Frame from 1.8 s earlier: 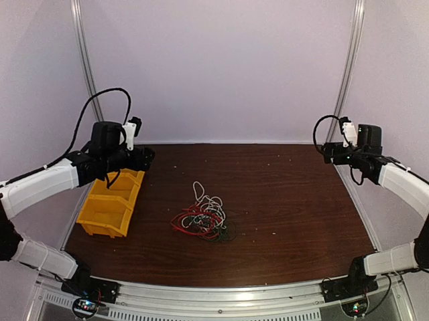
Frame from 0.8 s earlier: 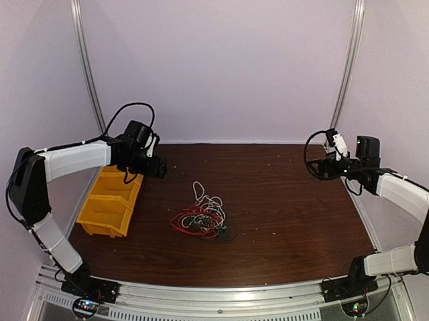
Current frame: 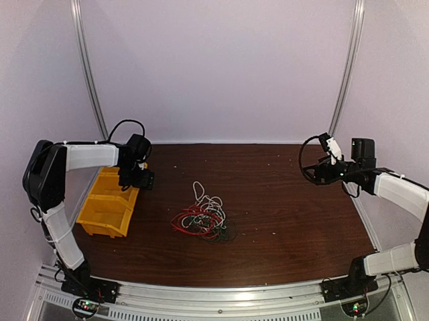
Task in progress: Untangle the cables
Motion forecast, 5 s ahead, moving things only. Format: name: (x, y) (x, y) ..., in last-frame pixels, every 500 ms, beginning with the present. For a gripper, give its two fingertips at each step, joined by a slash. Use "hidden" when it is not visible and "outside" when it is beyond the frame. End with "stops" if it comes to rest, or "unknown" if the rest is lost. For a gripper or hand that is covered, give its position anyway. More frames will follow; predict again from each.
yellow three-compartment bin: (115, 197) (117, 196) (127, 196) (150, 195) (165, 193) (168, 191) (168, 191) (168, 191) (180, 187) (192, 183) (192, 183)
robot's left gripper: (130, 184)/(150, 187) (134, 187)/(150, 190) (147, 185)/(159, 188) (174, 188)/(178, 190) (191, 190)/(192, 192) (181, 154)/(190, 161) (127, 210)/(141, 208) (127, 219)/(141, 215) (127, 203)/(135, 201) (144, 177)/(151, 176) (140, 147)/(153, 148)
robot's right gripper: (303, 169)/(318, 161) (303, 169)/(318, 161) (303, 170)/(317, 162) (301, 171)/(316, 163) (301, 171)/(315, 163) (300, 172)/(314, 164) (296, 175)/(309, 167) (295, 175)/(308, 166) (294, 175)/(308, 167) (294, 176)/(307, 168) (284, 172)/(296, 161)

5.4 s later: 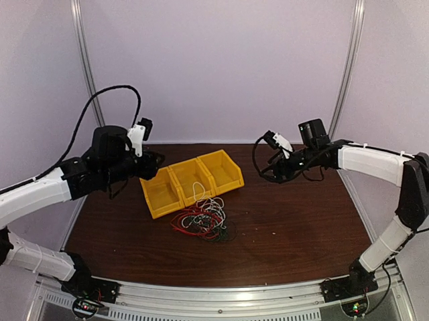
white cable: (206, 204) (206, 204) (206, 204) (206, 204) (206, 204) (207, 197) (212, 183) (221, 171) (244, 139) (273, 115) (293, 106)
dark green cable: (214, 229) (214, 229) (214, 229) (214, 229) (214, 229) (214, 229) (214, 229) (214, 230) (214, 233) (214, 236) (212, 238)
robot's left gripper: (153, 155)/(165, 158) (171, 201)/(180, 206) (170, 205)/(179, 209) (171, 207)/(180, 209) (162, 201)/(171, 202) (165, 205)/(175, 207) (191, 197)/(201, 203) (229, 185)/(237, 191) (231, 190)/(237, 194) (221, 209)/(225, 212) (219, 210)/(225, 214)
robot's right gripper: (259, 175)/(268, 163) (239, 198)/(242, 188) (214, 193)/(218, 186) (197, 184)/(202, 176) (196, 192)/(201, 184) (196, 183)/(196, 183) (206, 131)/(206, 131) (210, 130)/(210, 130) (262, 58)/(262, 58) (312, 21)/(312, 21) outside

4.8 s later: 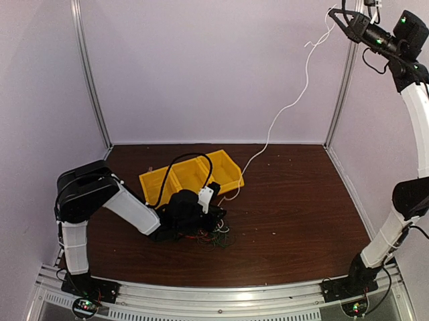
white cable: (290, 106) (298, 105) (306, 105) (305, 116) (290, 167) (276, 203) (273, 209) (273, 209) (273, 209) (273, 209) (273, 199)
white cable: (210, 223) (205, 225) (201, 227) (196, 228) stops
red cable: (198, 228) (192, 231) (186, 233) (181, 236) (178, 237) stops
dark green cable: (213, 237) (209, 239) (205, 240) (200, 242) stops
robot's left gripper: (220, 209)/(226, 213) (217, 212)/(224, 216) (207, 216)/(214, 220) (200, 219)/(206, 222) (200, 217)/(206, 220) (198, 216)/(204, 220) (193, 211)/(201, 215) (181, 214)/(193, 217) (184, 223)/(196, 225) stops
robot's right gripper: (329, 11)/(329, 11) outside outside outside (340, 94)/(340, 94) (329, 178)/(336, 174) (296, 188)/(300, 179) (238, 217)/(242, 208) (233, 228)/(238, 218) (230, 225)/(234, 219) (237, 197)/(237, 197)

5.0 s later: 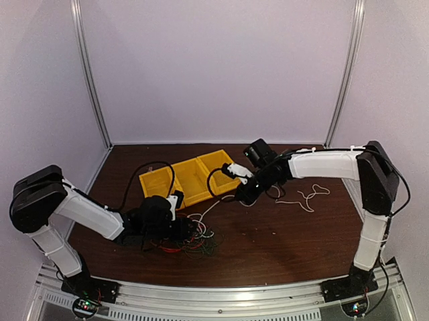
white cable: (273, 199) (297, 136) (289, 162) (291, 171) (290, 177) (290, 179) (290, 178) (289, 180) (291, 156) (272, 142) (254, 125)
robot's left gripper: (186, 224)/(196, 226) (186, 225)/(196, 227) (188, 223)/(198, 225) (188, 213)/(199, 217) (184, 207)/(195, 210) (186, 209)/(197, 213) (186, 210)/(197, 214) (186, 210)/(197, 214) (185, 210)/(196, 213) (179, 209)/(190, 212) (172, 207)/(184, 209)
robot's right gripper: (237, 197)/(237, 197) (290, 86)/(290, 86) (292, 123)/(292, 123) (294, 148)/(294, 148) (288, 175)/(293, 173) (284, 179)/(293, 175) (283, 184)/(292, 180) (289, 182)/(289, 182) (293, 150)/(293, 150) (271, 120)/(271, 120) (259, 66)/(259, 66)

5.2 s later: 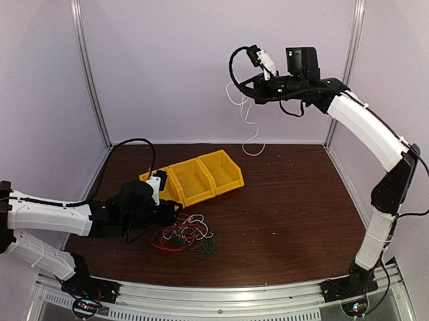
white cable: (245, 116) (234, 125) (224, 127) (219, 138) (219, 159) (221, 173) stops
white cable: (192, 228) (192, 228) (192, 228) (192, 228) (192, 228) (192, 228) (192, 228) (192, 228) (192, 228) (193, 228) (202, 235)
red cable: (179, 236) (179, 236) (179, 236) (179, 236) (179, 236) (179, 236) (179, 236) (179, 236) (179, 236) (180, 236) (188, 241)
dark green cable: (198, 245) (198, 245) (198, 245) (198, 245) (198, 245) (198, 245) (198, 245) (198, 245) (198, 245) (199, 245) (207, 253)
robot's left gripper: (170, 204)/(182, 206) (163, 212)/(175, 214) (162, 211)/(174, 213) (161, 210)/(174, 212) (159, 212)/(171, 214) (158, 214)/(170, 216) (158, 216)/(172, 218) (161, 213)/(175, 215) (163, 215)/(178, 218) (179, 220)/(192, 224) (194, 230)/(203, 235)
robot's right gripper: (242, 86)/(242, 86) (230, 106)/(230, 106) (224, 88)/(224, 88) (220, 107)/(220, 107) (217, 144)/(217, 144) (218, 165)/(222, 163) (219, 152)/(227, 148) (219, 151)/(227, 147) (231, 162)/(236, 156) (229, 183)/(233, 176) (228, 186)/(231, 179)

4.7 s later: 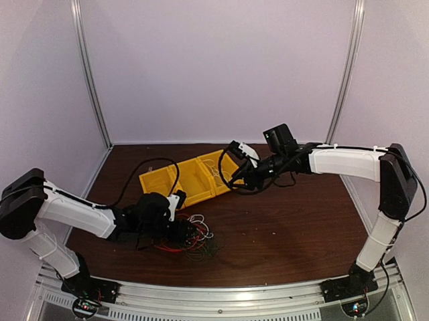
white cable: (194, 228) (209, 241) (209, 243) (208, 242) (208, 242) (209, 238) (207, 219) (205, 200) (204, 186) (205, 183) (207, 180)
red cable: (181, 237) (194, 245) (195, 246) (194, 245) (194, 245) (195, 245) (197, 246) stops
dark green cable: (200, 246) (214, 259) stops
robot's left gripper: (184, 225)/(196, 229) (203, 234)/(211, 239) (197, 216)/(207, 223) (173, 221)/(185, 224) (164, 219)/(177, 221) (191, 221)/(202, 227) (204, 227)/(212, 232) (207, 233)/(212, 237) (203, 238)/(209, 241) (200, 233)/(207, 238) (199, 219)/(209, 232)
robot's right gripper: (229, 185)/(232, 178) (230, 189)/(232, 182) (229, 217)/(230, 208) (219, 238)/(219, 230) (215, 234)/(216, 233) (216, 227)/(216, 227) (216, 222)/(216, 222) (214, 200)/(214, 200) (211, 125)/(211, 125) (212, 142)/(212, 142) (213, 137)/(213, 137)

